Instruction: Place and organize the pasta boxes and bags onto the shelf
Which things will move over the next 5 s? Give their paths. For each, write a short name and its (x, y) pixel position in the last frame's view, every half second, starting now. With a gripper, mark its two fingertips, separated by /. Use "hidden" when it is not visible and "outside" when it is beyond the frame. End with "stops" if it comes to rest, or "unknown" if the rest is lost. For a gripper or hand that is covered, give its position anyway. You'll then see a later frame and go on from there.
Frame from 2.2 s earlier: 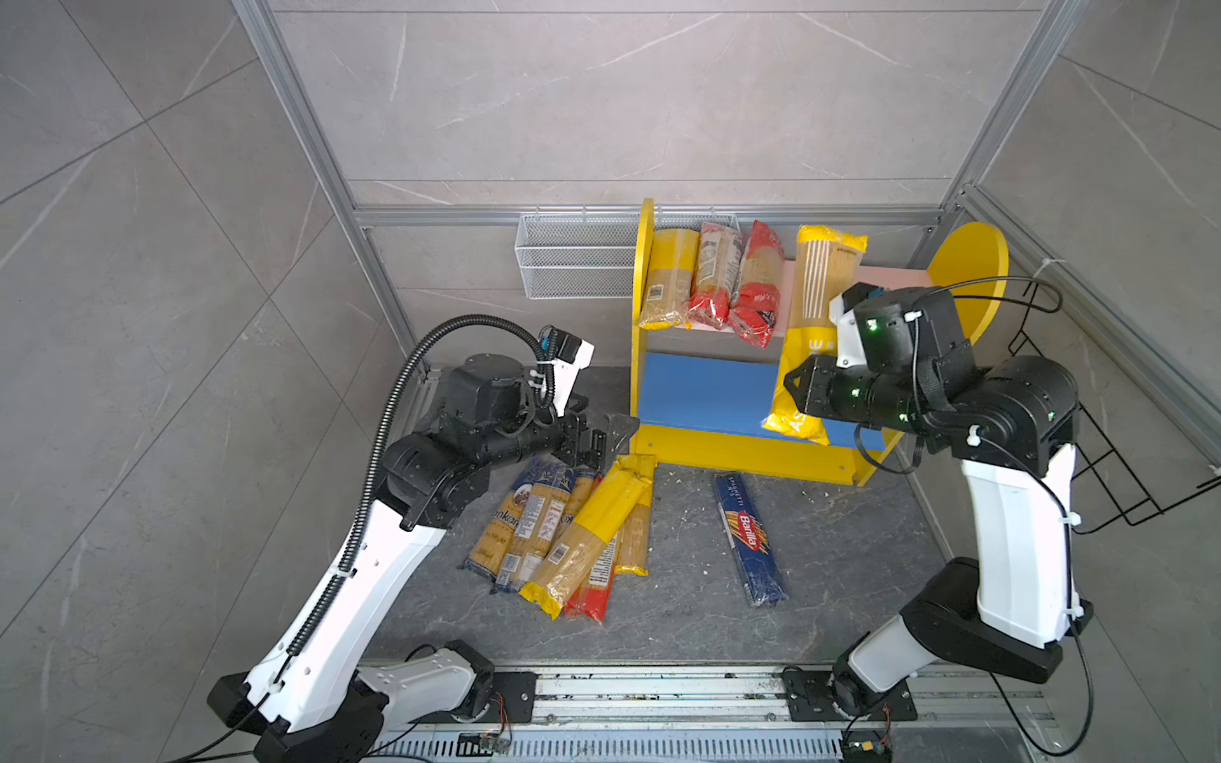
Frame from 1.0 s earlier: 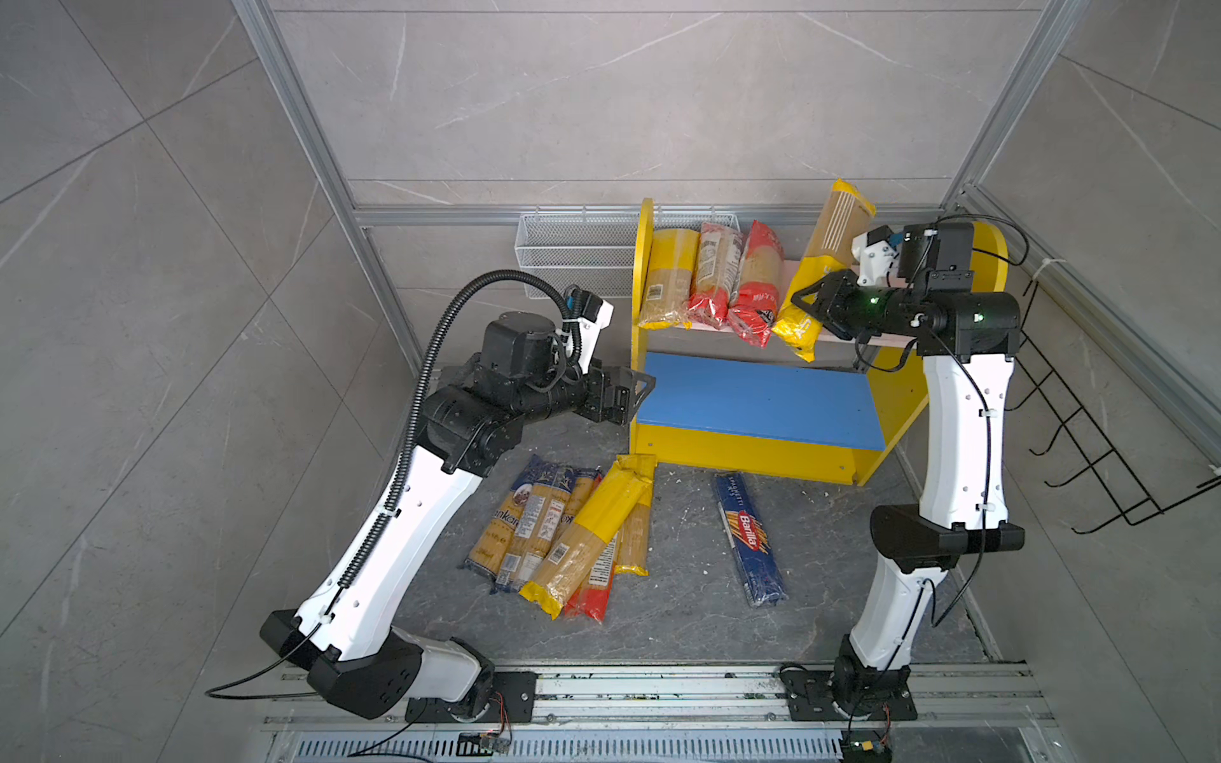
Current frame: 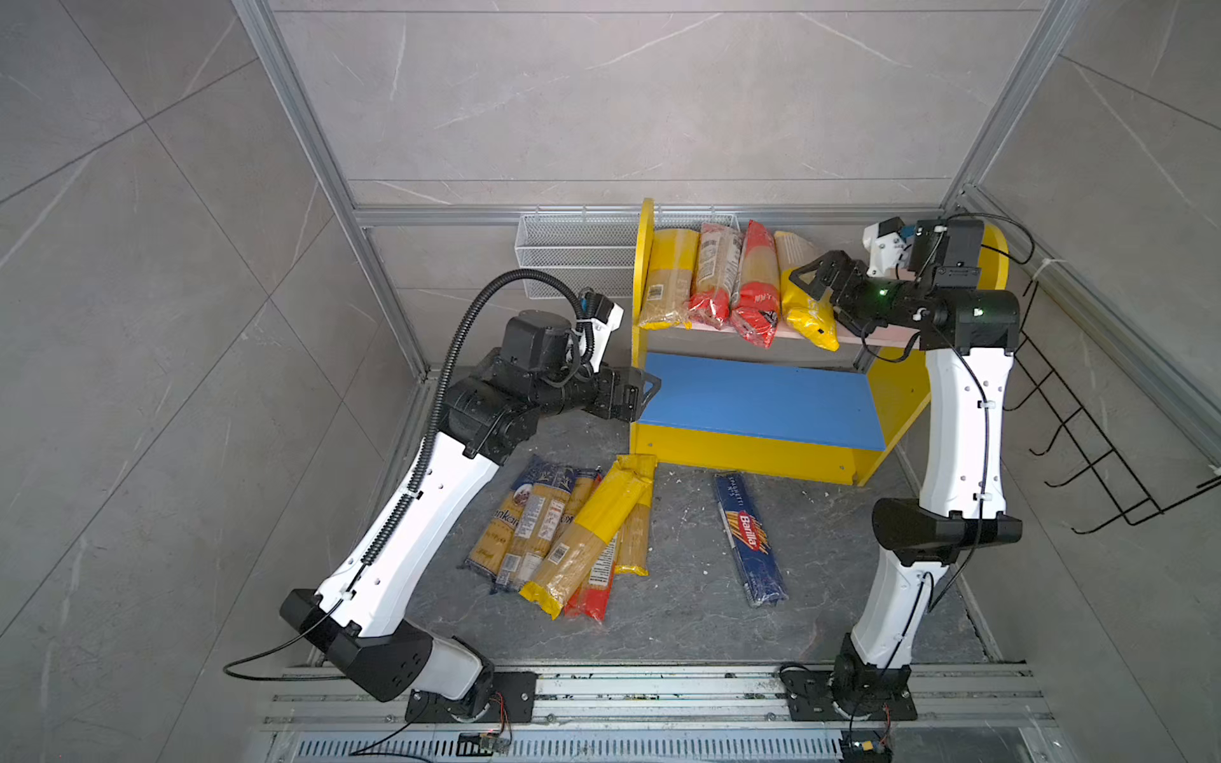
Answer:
blue Barilla spaghetti pack: (748, 538) (748, 538) (748, 538) (748, 538) (748, 538) (748, 538) (748, 538) (749, 538) (751, 538) (772, 532) (807, 521)
robot's left gripper: (611, 369)/(660, 385) (592, 382)/(641, 402) (577, 428)/(623, 450) (567, 477)/(609, 493) (567, 496)/(608, 506) (584, 493)/(624, 498) (598, 473)/(638, 476) (602, 465)/(643, 469) (597, 465)/(638, 471) stops
robot's right gripper: (792, 276)/(825, 305) (821, 289)/(859, 319) (805, 412)/(849, 435) (778, 518)/(823, 544) (761, 542)/(807, 568) (752, 549)/(801, 569) (738, 558)/(787, 574) (729, 567)/(777, 580) (740, 573)/(760, 577) (733, 575)/(751, 583) (768, 563)/(785, 572)

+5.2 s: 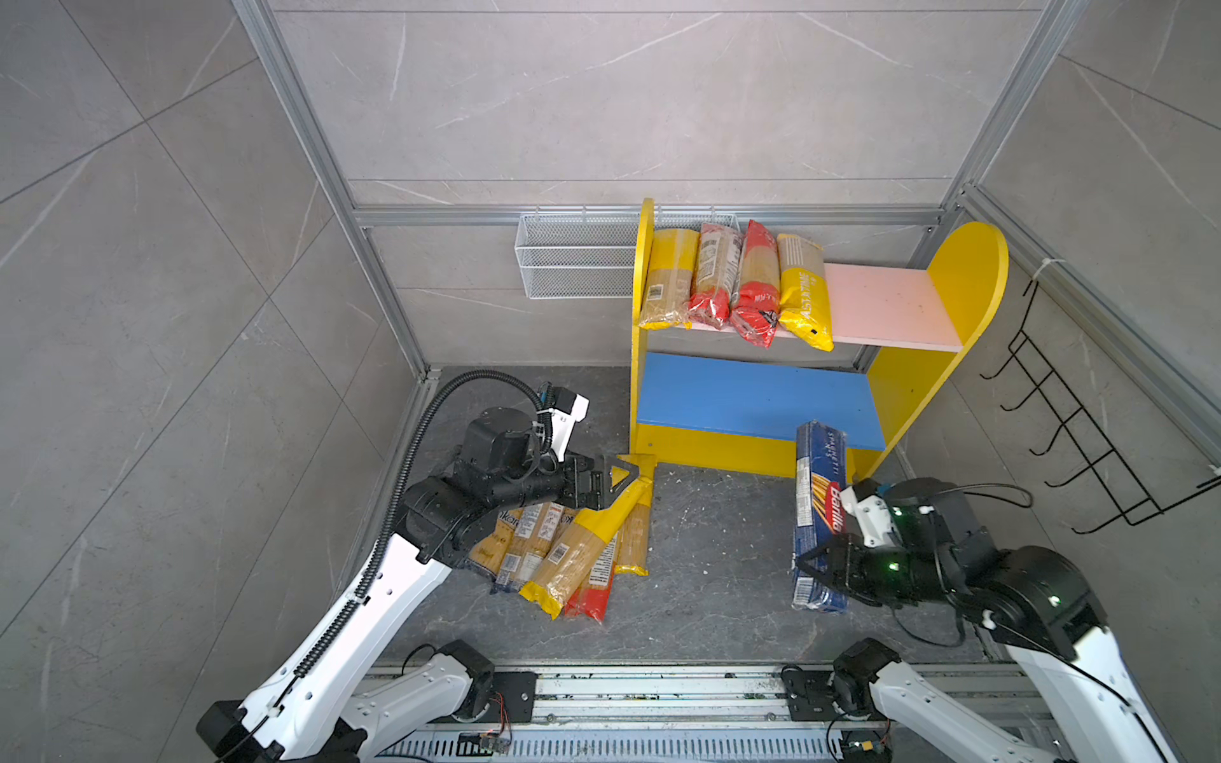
blue Barilla spaghetti pack: (820, 517) (845, 413) (852, 295) (870, 284) (881, 280) (873, 294) (864, 307) stops
robot's left gripper: (596, 465)/(637, 473) (603, 453)/(644, 461) (610, 436)/(651, 444) (617, 410)/(660, 423) (625, 396)/(668, 411) (623, 392)/(666, 405) (624, 390)/(666, 403) (612, 407)/(655, 421) (584, 439)/(626, 456) (550, 476)/(593, 493) (530, 489)/(576, 501)
robot's right gripper: (799, 563)/(818, 570) (850, 510)/(871, 518) (815, 362)/(840, 367) (857, 347)/(881, 354) (843, 331)/(863, 339) (842, 296)/(888, 317) (847, 300)/(896, 323) (883, 306)/(942, 330) (865, 388)/(917, 412) (813, 478)/(851, 506) (698, 510)/(745, 520)

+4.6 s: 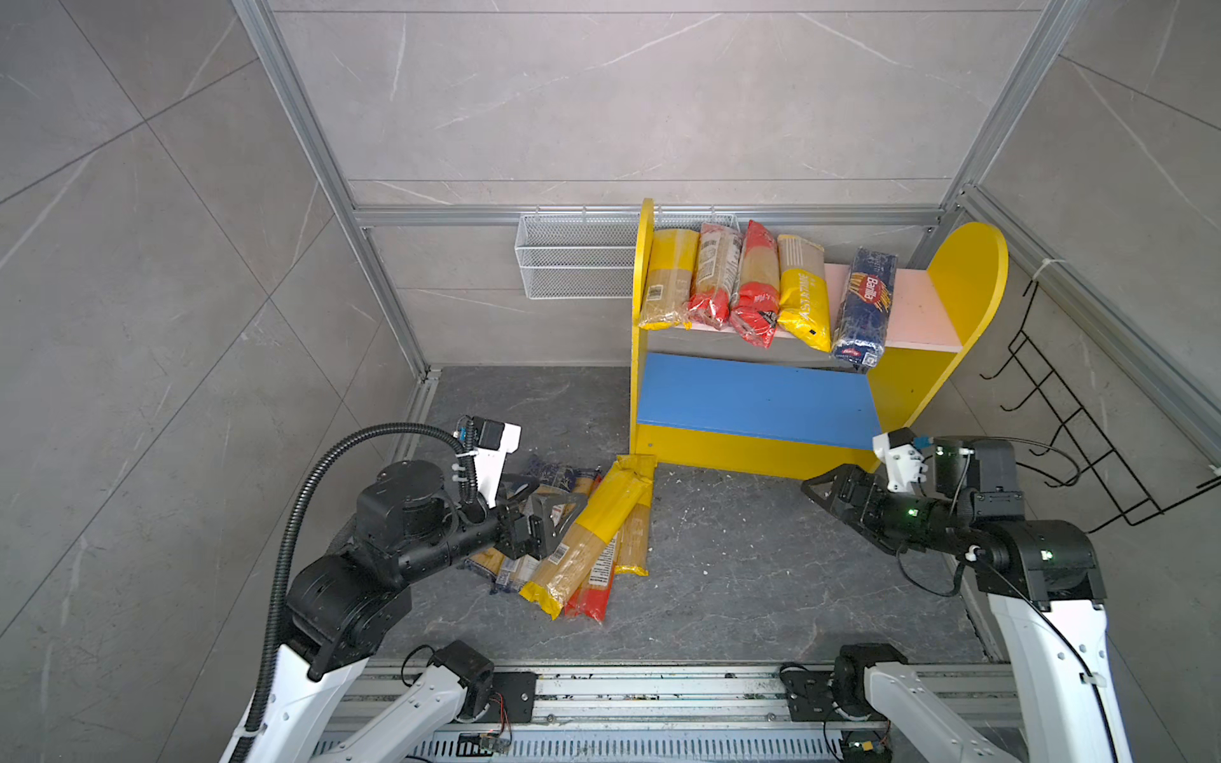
long yellow spaghetti bag: (584, 542) (584, 542) (584, 542) (584, 542) (582, 542) (576, 537) (588, 537) (630, 537) (663, 515) (734, 460) (874, 320)
robot's left gripper: (544, 481)/(587, 498) (523, 491)/(570, 503) (491, 506)/(542, 512) (485, 513)/(536, 518) (476, 526)/(528, 535) (478, 530)/(529, 541) (482, 529)/(534, 540) (505, 521)/(553, 533) (519, 502)/(566, 516) (536, 484)/(582, 497) (551, 460)/(597, 473)
robot's right gripper: (802, 486)/(839, 513) (672, 515)/(721, 523) (581, 549)/(625, 559) (544, 576)/(588, 586) (536, 571)/(577, 584) (528, 561)/(565, 578) (550, 565)/(555, 567) (630, 582)/(637, 583) (650, 563)/(657, 563) (721, 524)/(728, 523) (811, 406)/(820, 407)

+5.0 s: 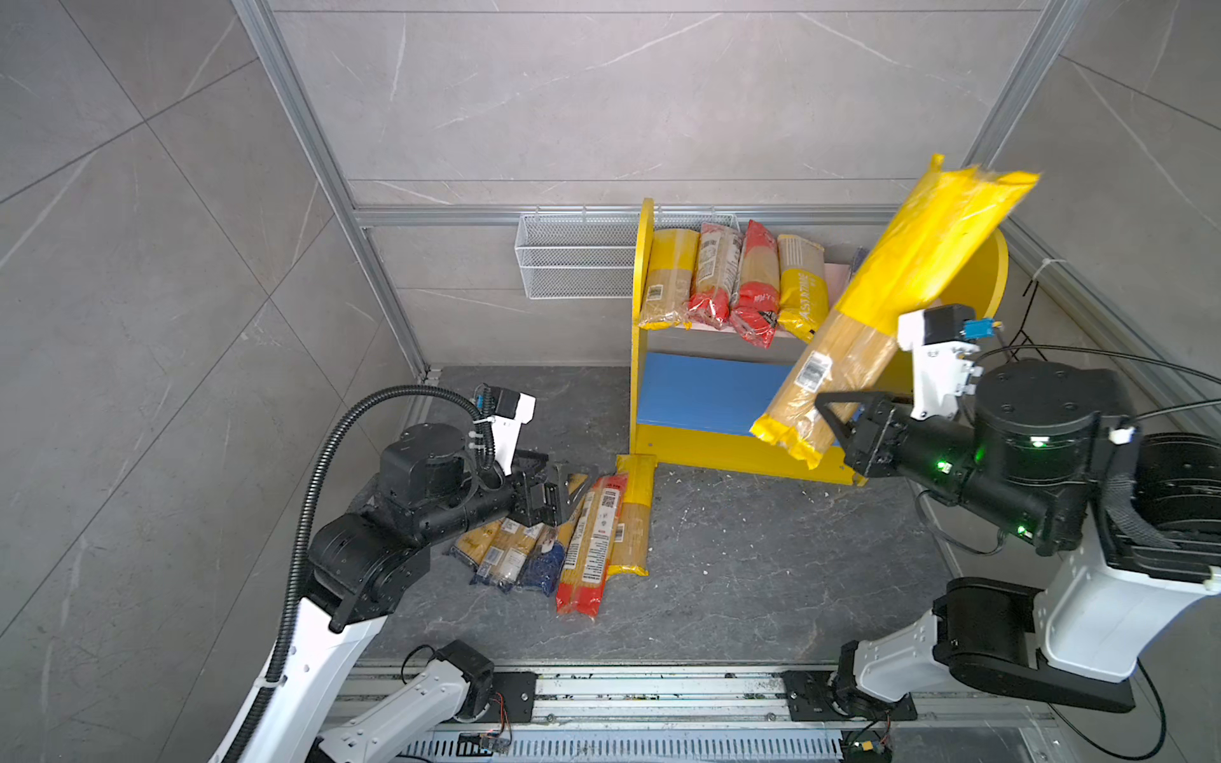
long yellow spaghetti bag: (883, 311) (1021, 238) (1007, 207) (994, 233) (995, 238) (976, 233) (957, 245) (925, 280) (914, 292) stops
robot's left gripper: (552, 459)/(598, 472) (576, 437)/(621, 449) (594, 416)/(638, 426) (598, 403)/(642, 414) (608, 388)/(654, 398) (613, 378)/(658, 386) (616, 374)/(661, 381) (611, 372)/(656, 378) (607, 369)/(651, 374) (613, 360)/(655, 365) (590, 380)/(634, 388)
robot's right gripper: (820, 399)/(828, 400) (912, 350)/(924, 351) (885, 325)/(896, 327) (918, 326)/(930, 328) (932, 317)/(942, 319) (932, 315)/(943, 317) (920, 319)/(930, 321) (910, 301)/(938, 303) (904, 298)/(950, 303) (955, 282)/(1030, 298) (941, 316)/(1027, 338)

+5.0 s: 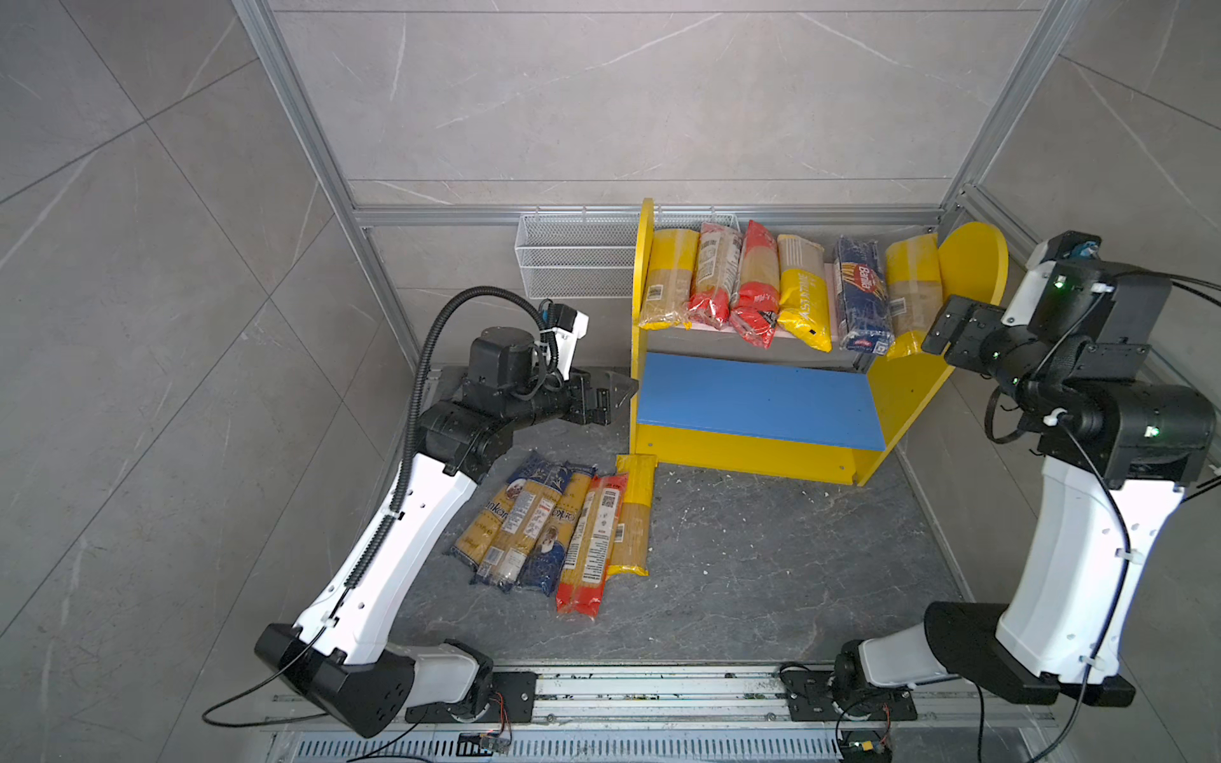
robot's left gripper: (592, 378)/(637, 386) (562, 428)/(606, 441) (538, 470)/(582, 485) (535, 491)/(578, 502) (541, 488)/(584, 491) (552, 471)/(595, 470) (548, 464)/(592, 462) (543, 483)/(586, 481) (525, 504)/(570, 501) (515, 522)/(561, 520) (513, 533)/(559, 535)
robot's right gripper: (943, 312)/(1028, 334) (925, 389)/(1002, 413) (866, 486)/(924, 509) (821, 516)/(869, 541) (792, 514)/(832, 538) (712, 515)/(755, 523) (657, 517)/(699, 518) (622, 537)/(663, 533) (593, 555)/(632, 551) (574, 564)/(612, 562) (558, 567)/(592, 568)

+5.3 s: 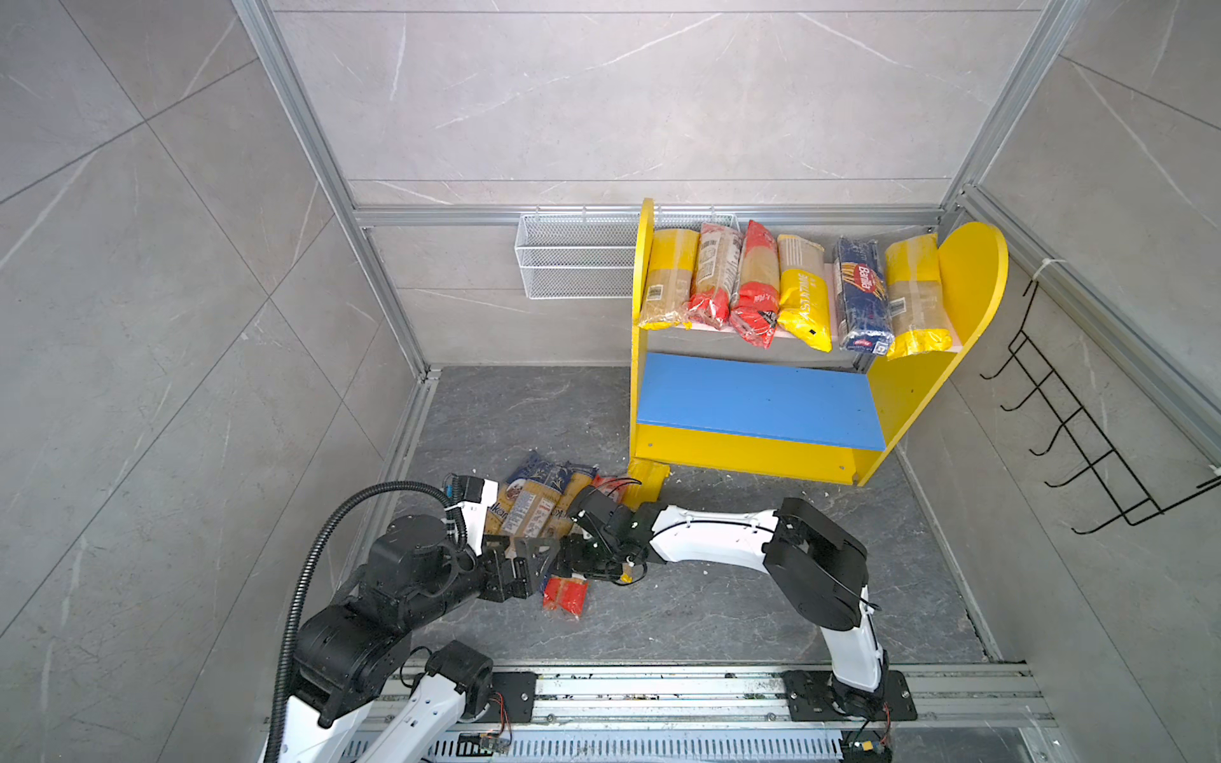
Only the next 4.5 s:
red spaghetti bag: (584, 544) (602, 545) (640, 523) (702, 469) (718, 425) (703, 390) (678, 381) (662, 381) stops
robot's left gripper: (513, 540)/(559, 544) (514, 543)/(560, 547) (551, 506)/(593, 507) (584, 460)/(623, 458) (593, 441)/(632, 438) (593, 424)/(633, 421) (591, 423)/(633, 421) (589, 422)/(632, 421) (582, 438)/(624, 438) (564, 493)/(607, 491)
robot's right gripper: (551, 571)/(584, 573) (563, 575)/(572, 576) (617, 561)/(626, 562) (682, 505)/(689, 508) (702, 440)/(708, 445) (685, 407)/(689, 412) (656, 399)/(661, 404) (643, 393)/(660, 407) (654, 407)/(682, 424) (664, 477)/(699, 491)

